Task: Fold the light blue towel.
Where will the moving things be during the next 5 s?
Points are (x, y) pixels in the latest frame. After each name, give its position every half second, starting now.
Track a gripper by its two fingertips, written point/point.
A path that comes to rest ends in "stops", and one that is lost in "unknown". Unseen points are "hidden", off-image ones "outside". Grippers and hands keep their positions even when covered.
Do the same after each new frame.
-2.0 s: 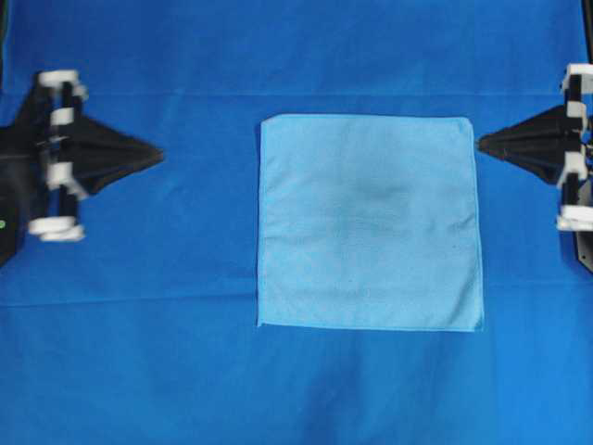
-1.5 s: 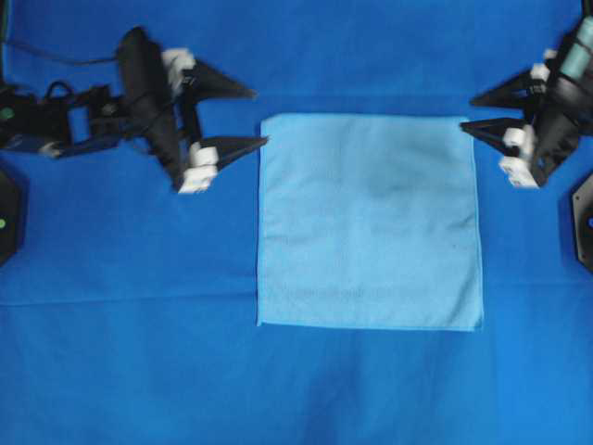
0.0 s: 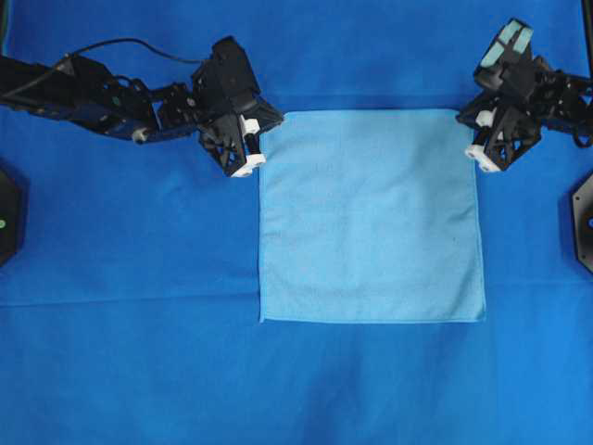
light blue towel: (371, 217) (372, 224) (372, 240) (372, 263) (372, 267) (371, 268) (371, 268) (371, 267) (371, 264) (373, 248) (380, 216)
robot's left gripper: (282, 115)/(285, 121) (288, 115)/(290, 122) (282, 215)/(282, 222) (280, 274)/(278, 282) (282, 283)/(281, 291) (286, 259)/(278, 308) (283, 204)/(281, 252) (279, 192)/(280, 226) (277, 217)/(277, 225) (280, 207)/(280, 216) (283, 194)/(283, 203)
robot's right gripper: (456, 122)/(465, 108) (467, 118)/(476, 104) (465, 207)/(470, 192) (473, 287)/(475, 271) (467, 308)/(469, 291) (466, 331)/(472, 281) (462, 246)/(479, 199) (458, 236)/(476, 191) (464, 220)/(470, 206) (471, 206)/(477, 190) (492, 204)/(496, 186)

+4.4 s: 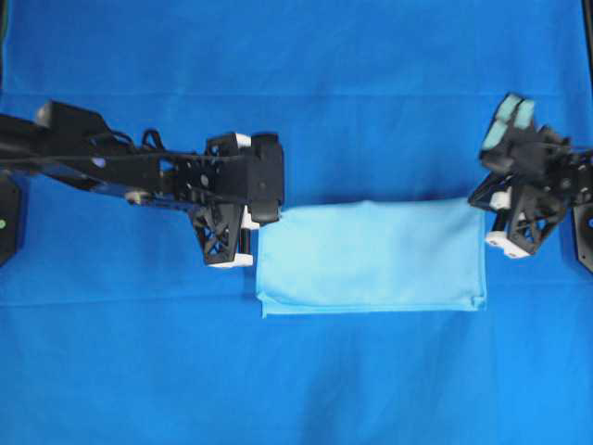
light blue towel: (372, 257) (379, 217) (383, 210) (392, 191) (396, 179) (418, 184) (421, 189) (380, 189) (363, 190) (356, 191) (353, 192)
robot's left gripper: (279, 211)/(279, 219) (283, 195)/(282, 204) (289, 212)/(288, 222) (368, 264)/(366, 274) (413, 275)/(411, 285) (493, 289)/(492, 299) (435, 286)/(434, 296) (350, 279)/(350, 287) (348, 261)/(346, 311) (293, 252)/(286, 313) (235, 162)/(233, 225)
robot's right gripper: (466, 209)/(472, 194) (491, 205)/(496, 187) (490, 145)/(499, 130) (450, 60)/(462, 45) (395, 45)/(406, 29) (470, 43)/(483, 27) (398, 72)/(407, 58) (332, 76)/(341, 62) (323, 94)/(343, 56) (341, 101)/(365, 52) (406, 132)/(424, 76)

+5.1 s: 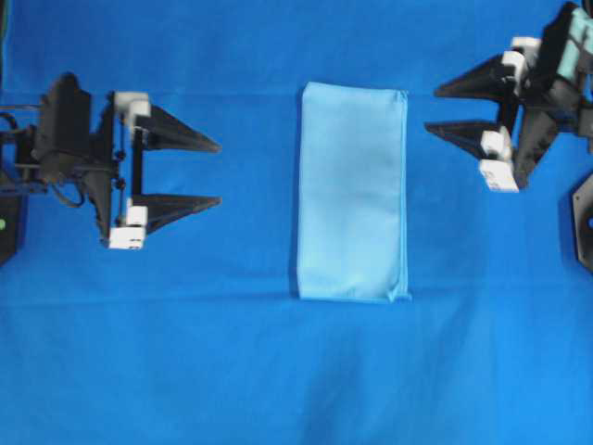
light blue towel: (353, 192) (353, 192) (353, 192) (353, 192) (353, 193) (355, 187) (357, 182) (356, 217) (355, 231) stops
robot's left gripper: (217, 144)/(217, 207) (225, 136)/(227, 197) (285, 75)/(301, 127) (301, 61)/(320, 103) (312, 94)/(315, 100) (317, 84)/(319, 91) (315, 90)/(317, 97) (307, 190)/(307, 198) (301, 253)/(300, 261) (304, 271)/(302, 279) (305, 245)/(292, 304)
robot's right gripper: (421, 141)/(437, 85) (428, 148)/(443, 94) (409, 103)/(433, 56) (389, 112)/(410, 71) (394, 106)/(401, 91) (394, 97)/(402, 83) (402, 95)/(410, 79) (409, 177)/(415, 160) (412, 243)/(416, 225) (411, 256)/(414, 239) (410, 281)/(419, 230)

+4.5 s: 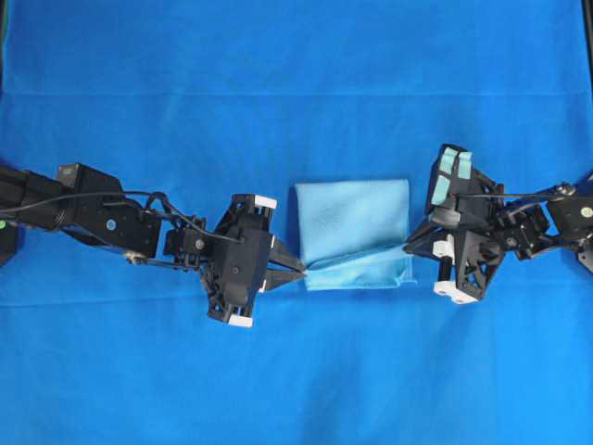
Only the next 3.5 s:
robot's left gripper: (304, 271)/(302, 279) (305, 245)/(292, 305) (247, 228)/(232, 286) (134, 197)/(118, 260) (91, 196)/(77, 254) stops
robot's right gripper: (411, 256)/(414, 239) (409, 281)/(418, 230) (444, 253)/(452, 194) (488, 218)/(495, 156) (501, 228)/(503, 168) stops

